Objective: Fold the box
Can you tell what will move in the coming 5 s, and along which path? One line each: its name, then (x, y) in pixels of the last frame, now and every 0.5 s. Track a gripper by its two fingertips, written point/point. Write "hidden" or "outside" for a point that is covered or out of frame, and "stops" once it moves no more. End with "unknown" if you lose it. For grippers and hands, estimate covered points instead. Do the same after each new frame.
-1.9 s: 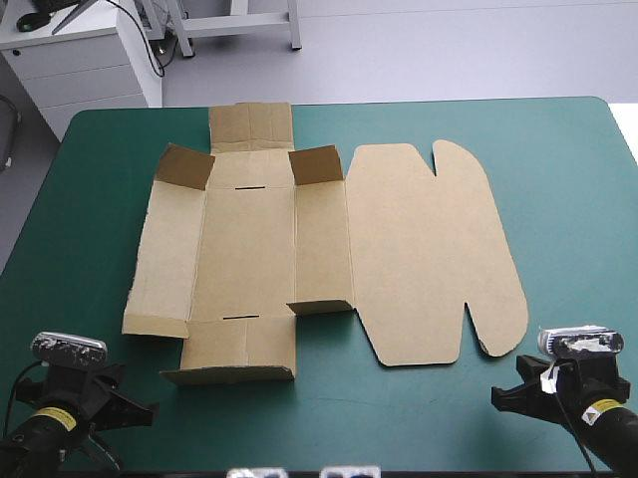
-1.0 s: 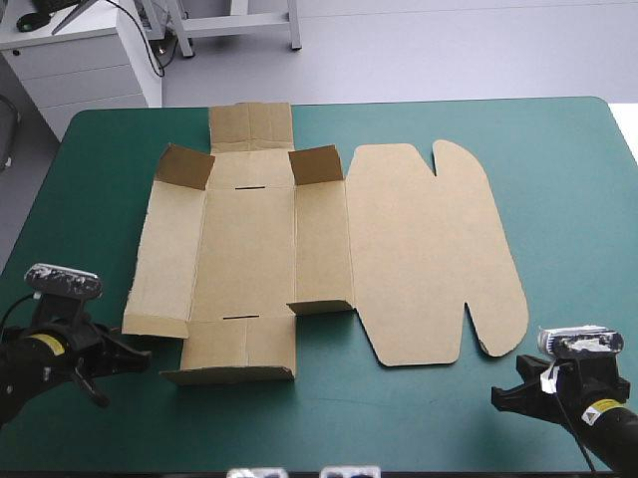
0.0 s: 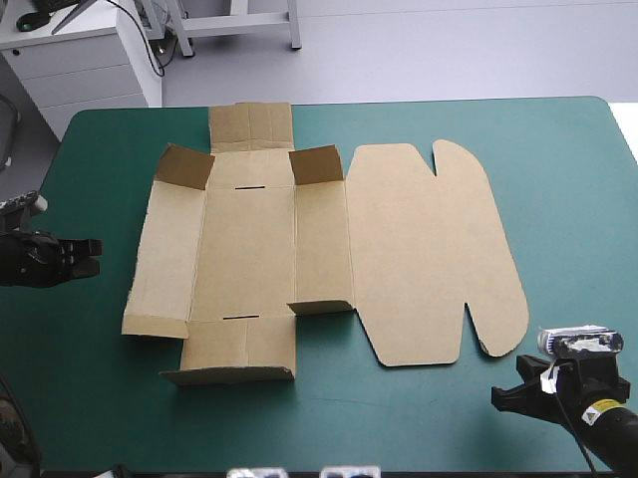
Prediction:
brown cardboard box: (323, 250) (323, 250) (323, 250) (324, 251) (324, 251) (325, 251) (325, 251) (325, 251) (327, 251) (330, 249) (354, 237)
left gripper: (99, 267)/(99, 267) (114, 260)/(112, 264) (137, 265)/(136, 269) (147, 267)/(146, 271) (148, 268)/(147, 271) (153, 270)/(151, 273) (157, 268)/(154, 276) (160, 265)/(157, 273) (188, 267)/(181, 275) (194, 265)/(192, 268) (207, 202)/(205, 202)

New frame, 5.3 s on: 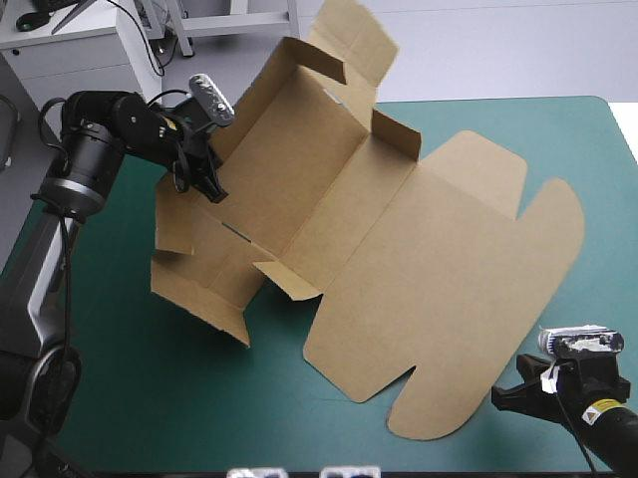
brown cardboard box: (371, 229) (354, 307) (364, 332) (367, 333) (365, 333) (364, 333) (363, 333) (356, 335) stops
left gripper: (216, 157)/(214, 155) (299, 167)/(299, 163) (317, 197)/(317, 193) (317, 210)/(317, 207) (316, 215)/(316, 211) stops
right gripper: (518, 358)/(518, 358) (518, 358)/(518, 358) (522, 354)/(522, 354) (539, 291)/(539, 291) (524, 200)/(524, 200) (489, 171)/(489, 171) (487, 191)/(487, 191) (482, 223)/(482, 223) (454, 248)/(454, 248) (456, 261)/(461, 256) (447, 263)/(462, 252)

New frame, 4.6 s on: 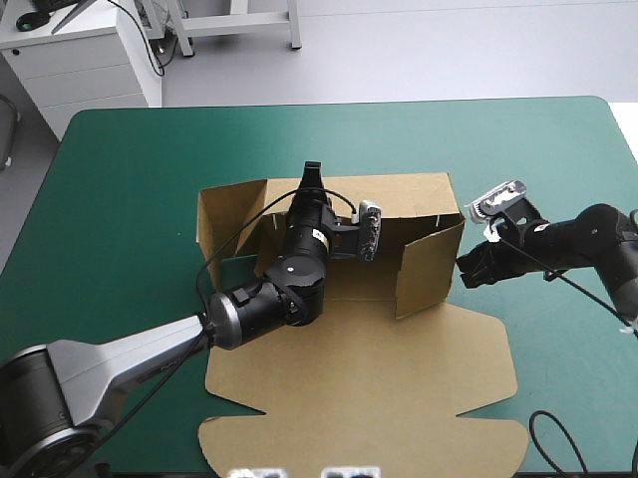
brown cardboard box: (354, 334) (354, 333) (363, 327) (369, 322) (370, 320) (369, 322) (362, 330) (356, 337) (353, 337) (351, 333) (349, 330)
left gripper: (318, 216)/(318, 212) (318, 216)/(318, 212) (316, 216)/(316, 212) (315, 220)/(314, 210) (325, 237)/(325, 215) (318, 237)/(316, 213) (260, 190)/(249, 171) (202, 143)/(181, 129) (168, 146)/(145, 135) (148, 182)/(129, 173) (133, 212)/(116, 205)
right gripper: (458, 263)/(464, 257) (445, 261)/(461, 250) (439, 231)/(453, 222) (434, 210)/(444, 204) (433, 207)/(438, 204) (434, 212)/(439, 209) (439, 223)/(444, 221) (443, 234)/(448, 234) (439, 235)/(445, 235) (431, 227)/(436, 227) (423, 221)/(429, 221)

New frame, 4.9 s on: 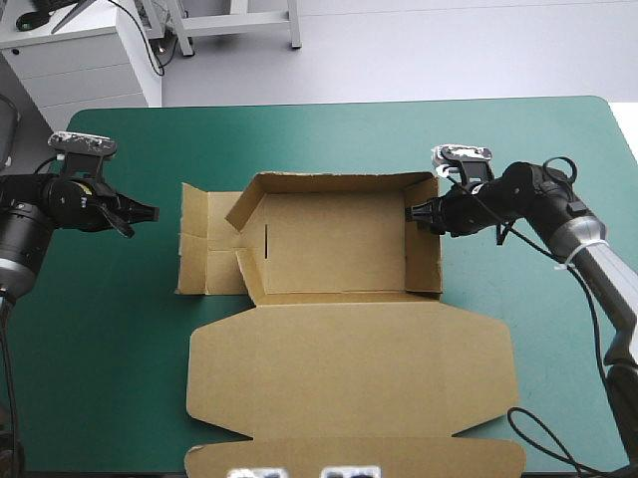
brown cardboard box: (349, 330) (349, 330) (349, 330) (347, 325) (338, 301) (329, 278) (317, 271) (308, 270) (314, 270) (318, 271) (317, 274)
left gripper: (133, 211)/(116, 204) (132, 214)/(119, 208) (132, 216)/(123, 211) (133, 213)/(127, 210) (139, 191)/(136, 189) (144, 168)/(144, 168) (155, 169)/(155, 169) (168, 177)/(168, 177) (185, 185)/(185, 185) (197, 190)/(197, 191) (197, 202)/(189, 205)
right gripper: (424, 221)/(430, 221) (422, 223)/(428, 223) (420, 225)/(426, 225) (419, 221)/(425, 220) (418, 195)/(424, 194) (418, 169)/(424, 168) (403, 157)/(409, 156) (385, 149)/(391, 148) (373, 141)/(379, 139) (368, 137)/(374, 135) (359, 141)/(365, 139)

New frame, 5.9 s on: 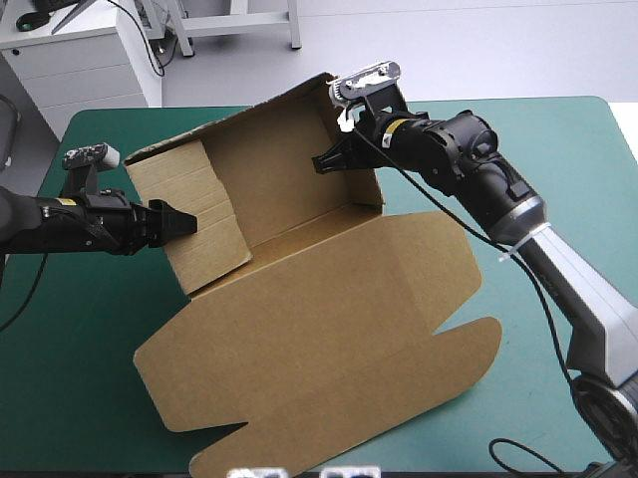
brown cardboard box: (315, 281) (307, 285) (296, 307) (295, 334) (294, 335) (297, 334) (302, 325) (308, 314) (300, 296) (303, 292) (300, 307)
left gripper: (196, 224)/(173, 229) (184, 218)/(168, 220) (193, 219)/(179, 219) (213, 239)/(201, 238) (222, 241)/(213, 240) (237, 248)/(209, 244) (240, 239)/(207, 235) (238, 224)/(209, 221) (231, 208)/(212, 206) (224, 204)/(216, 203) (214, 217)/(206, 217)
right gripper: (344, 146)/(350, 144) (349, 153)/(355, 151) (356, 179)/(362, 177) (362, 223)/(368, 222) (365, 233)/(371, 233) (356, 235)/(381, 231) (350, 223)/(381, 218) (347, 205)/(376, 201) (350, 192)/(369, 189) (365, 182)/(371, 181) (364, 188)/(370, 187)

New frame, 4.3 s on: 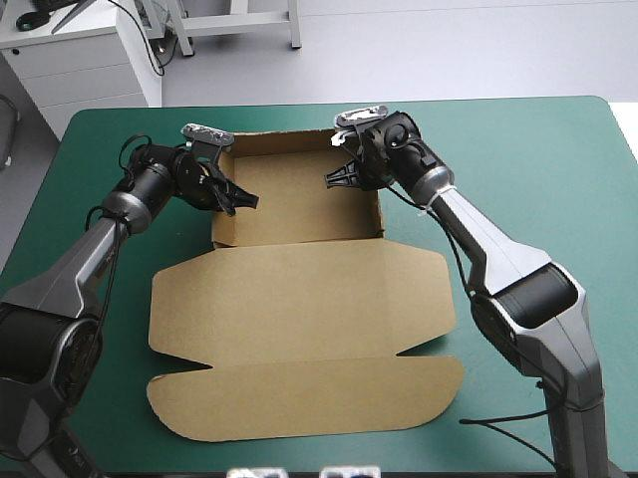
brown cardboard box: (303, 292) (304, 294) (301, 328) (317, 340) (325, 337) (322, 336) (320, 335) (318, 335) (318, 335) (326, 332) (376, 314)
left gripper: (227, 204)/(219, 203) (217, 203)/(209, 203) (219, 240)/(210, 240) (243, 261)/(221, 256) (259, 249)/(214, 237) (248, 211)/(205, 203) (236, 173)/(196, 168) (218, 171)/(183, 167) (188, 243)/(159, 233) (161, 315)/(137, 302) (155, 380)/(130, 372)
right gripper: (365, 186)/(371, 185) (365, 174)/(371, 173) (366, 214)/(372, 213) (366, 236)/(386, 232) (358, 233)/(400, 222) (366, 214)/(407, 205) (374, 195)/(415, 189) (380, 190)/(417, 186) (385, 214)/(407, 211) (397, 231)/(406, 229) (445, 208)/(451, 207)

